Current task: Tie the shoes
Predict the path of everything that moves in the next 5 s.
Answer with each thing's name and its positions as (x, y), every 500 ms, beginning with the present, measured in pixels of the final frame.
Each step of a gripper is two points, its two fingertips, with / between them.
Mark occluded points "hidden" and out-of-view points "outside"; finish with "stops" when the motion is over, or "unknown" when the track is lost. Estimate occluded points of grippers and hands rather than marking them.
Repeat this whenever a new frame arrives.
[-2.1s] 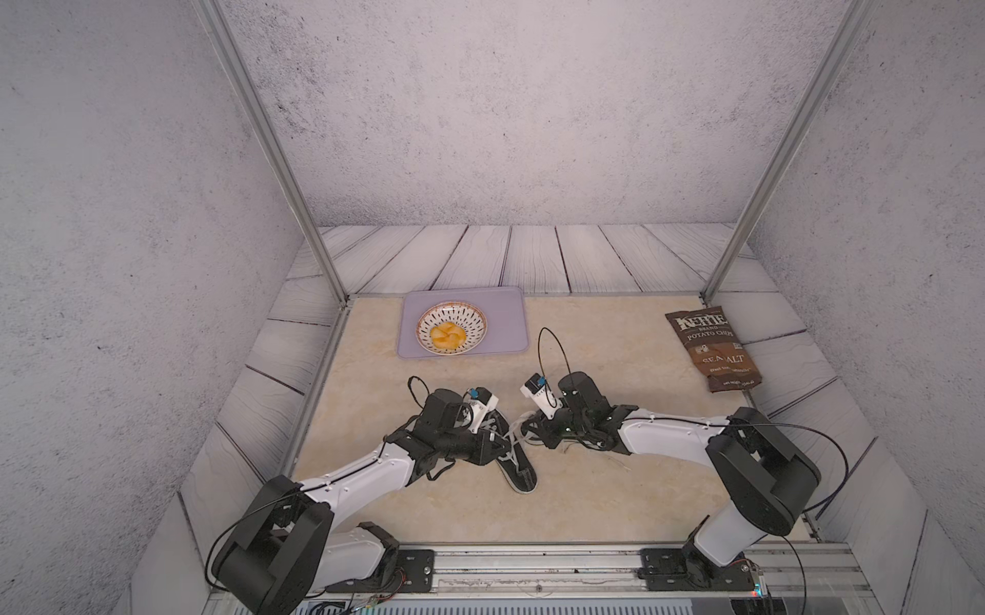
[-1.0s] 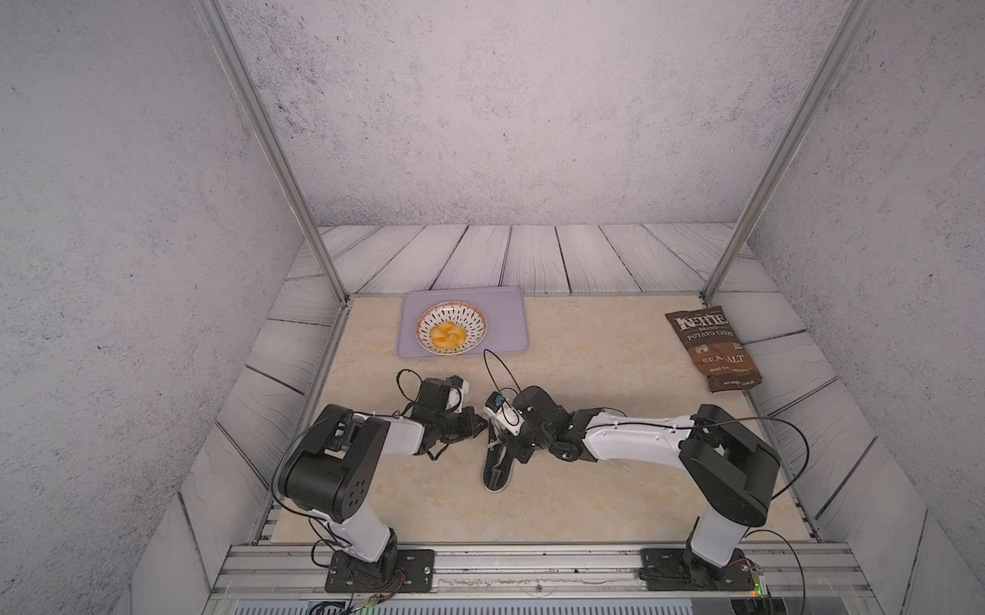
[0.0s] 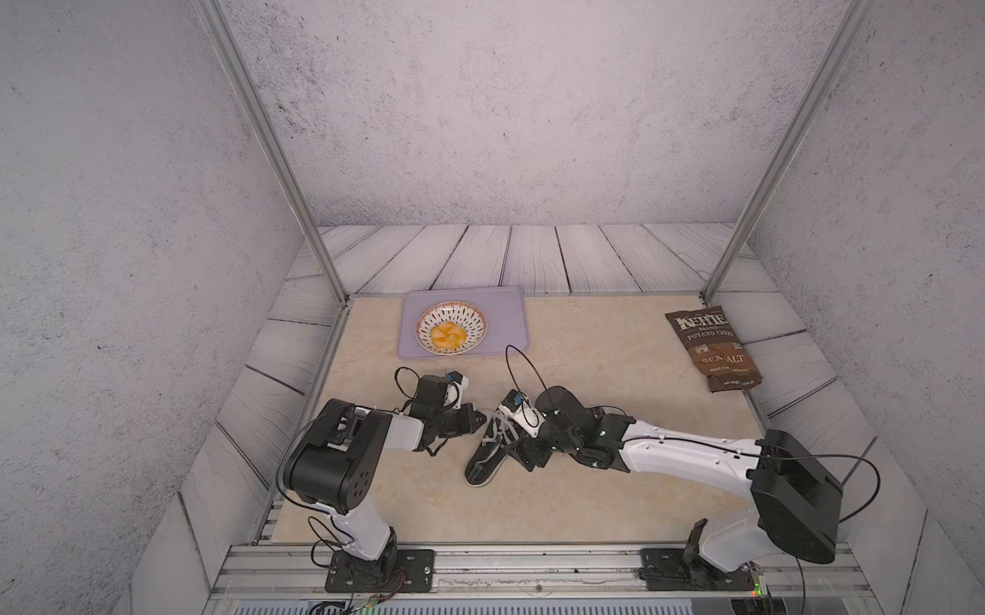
robot's left gripper: (484, 419)/(485, 419) (484, 420)/(485, 419) (484, 420)/(485, 420) (484, 420)/(485, 420) (483, 421)/(484, 421) (478, 419)/(478, 419) (440, 407)/(441, 407) (414, 408)/(415, 407) (427, 419)/(427, 418) (442, 410)/(443, 409) (424, 466)/(425, 465)
robot's right gripper: (504, 451)/(523, 423) (525, 448)/(530, 442) (519, 451)/(525, 444) (510, 448)/(517, 438) (511, 434)/(511, 433) (519, 415)/(520, 414) (577, 399)/(578, 399) (612, 379)/(613, 379) (566, 378)/(579, 374) (492, 410)/(505, 399) (452, 412)/(466, 405)

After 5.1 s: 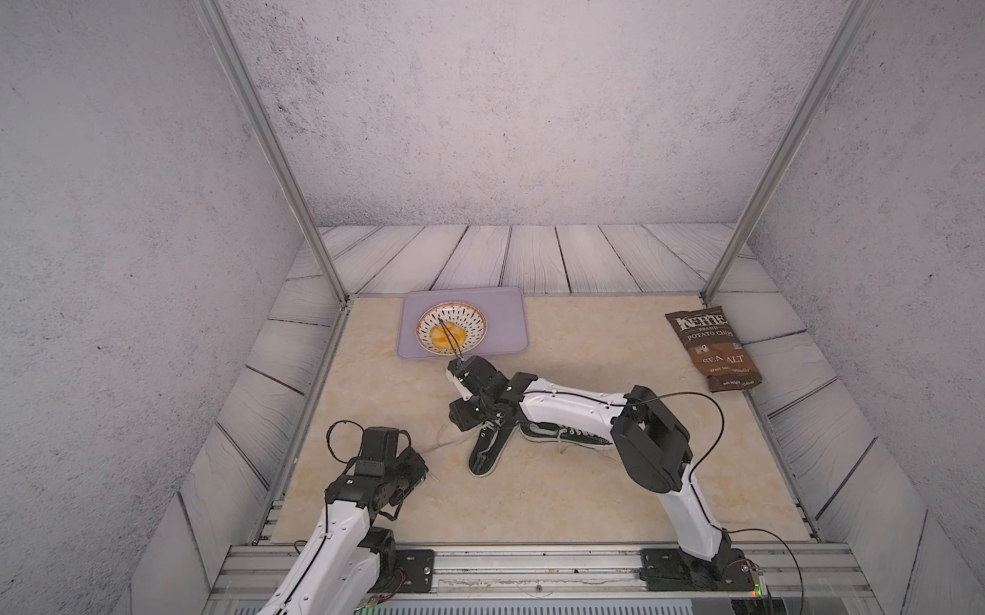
black sneaker with white laces: (574, 429) (574, 429) (574, 429) (574, 429) (574, 429) (574, 429) (574, 429) (575, 422) (579, 392) stops
robot's left gripper: (424, 471)/(425, 470) (424, 481)/(425, 480) (425, 482)/(425, 482) (422, 481)/(423, 480) (418, 456)/(418, 455) (410, 437)/(411, 436) (419, 430)/(420, 430) (457, 432)/(458, 431) (459, 442)/(459, 441) (423, 480)/(460, 465) (467, 444)/(488, 449)
robot's right gripper: (449, 418)/(465, 410) (435, 440)/(452, 430) (435, 444)/(446, 434) (447, 430)/(448, 429) (513, 377)/(514, 376) (574, 400)/(575, 399) (574, 440)/(575, 440) (563, 437)/(563, 437) (574, 410)/(574, 410) (568, 439)/(569, 439) (562, 429)/(563, 429)

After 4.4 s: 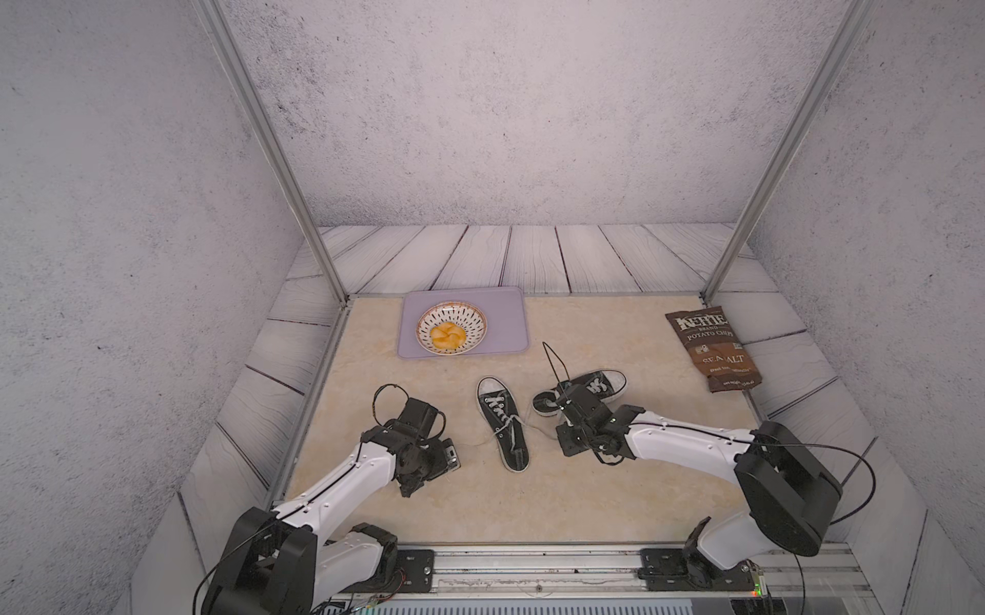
robot's left gripper: (423, 483)/(456, 465) (460, 444)/(486, 448) (477, 443)/(491, 449) (489, 436)/(490, 436) (496, 422)/(497, 422) (496, 426)/(496, 427) (499, 423)/(500, 423) (504, 422)/(505, 422) (505, 421)/(506, 422) (500, 418)/(508, 421) (463, 397)/(479, 397)
robot's right gripper: (568, 433)/(569, 433) (563, 428)/(564, 427) (562, 433)/(562, 433) (562, 432)/(563, 432) (518, 373)/(519, 373) (482, 393)/(482, 392) (487, 406)/(510, 401) (508, 410)/(522, 408) (500, 413)/(509, 414) (502, 413)/(502, 413) (510, 411)/(510, 411)

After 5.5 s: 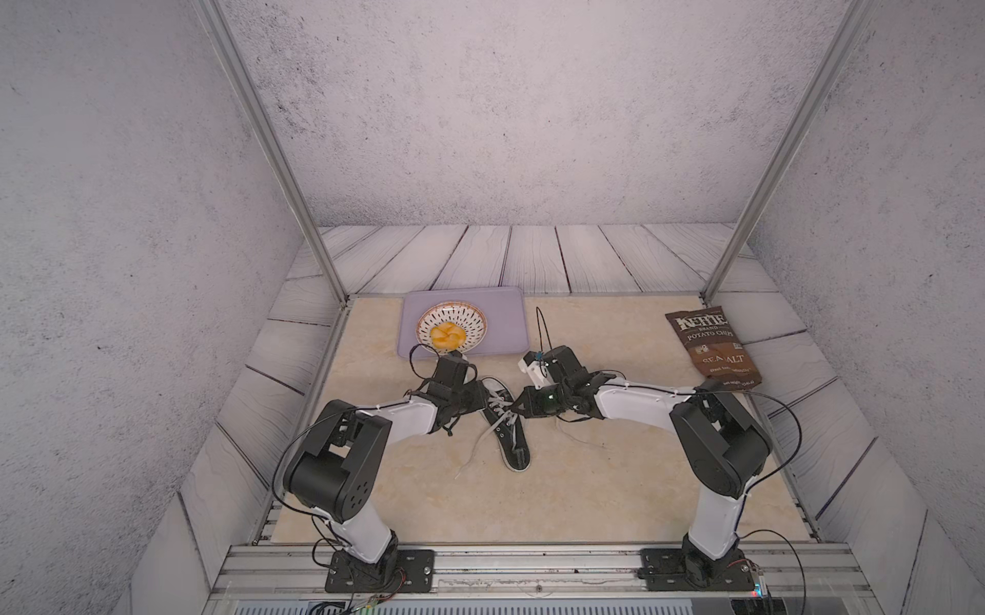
robot's left gripper: (473, 398)/(488, 393) (475, 391)/(483, 388) (465, 397)/(467, 396) (518, 434)/(519, 435) (540, 434)/(560, 455) (508, 412)/(517, 419) (506, 407)/(513, 413) stops
robot's right gripper: (511, 409)/(512, 409) (512, 409)/(512, 409) (513, 410)/(513, 410) (510, 404)/(511, 404) (510, 403)/(511, 403) (509, 405)/(510, 405) (509, 405)/(510, 405) (509, 404)/(513, 403) (516, 428)/(528, 421) (518, 438)/(525, 434) (526, 440)/(529, 438)

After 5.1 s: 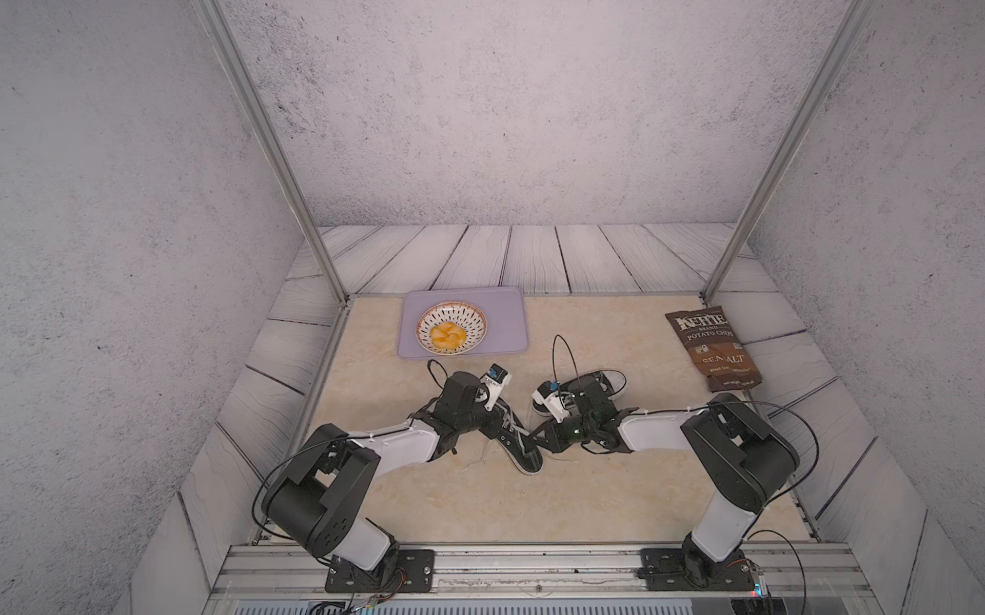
robot's left gripper: (508, 408)/(509, 408) (510, 409)/(511, 410) (513, 426)/(514, 427) (505, 443)/(506, 444) (503, 454)/(505, 454) (504, 454)/(506, 455) (497, 444)/(509, 450) (492, 426)/(499, 428) (501, 427)/(503, 427) (507, 430)/(508, 430) (513, 430)/(513, 430)

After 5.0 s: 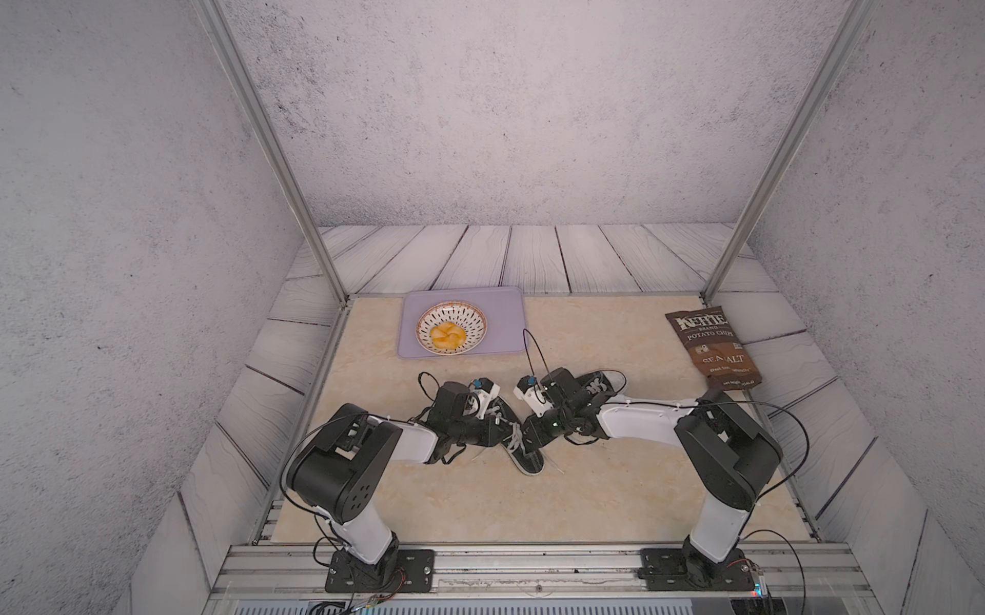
robot's left gripper: (512, 430)/(513, 430) (516, 431)/(516, 431) (515, 431)/(519, 431) (515, 430)/(521, 430) (516, 431)/(519, 431) (513, 433)/(513, 433) (507, 432)/(507, 432) (506, 431)/(506, 430) (506, 430)/(506, 430) (500, 430)/(501, 429) (487, 431)/(488, 431)

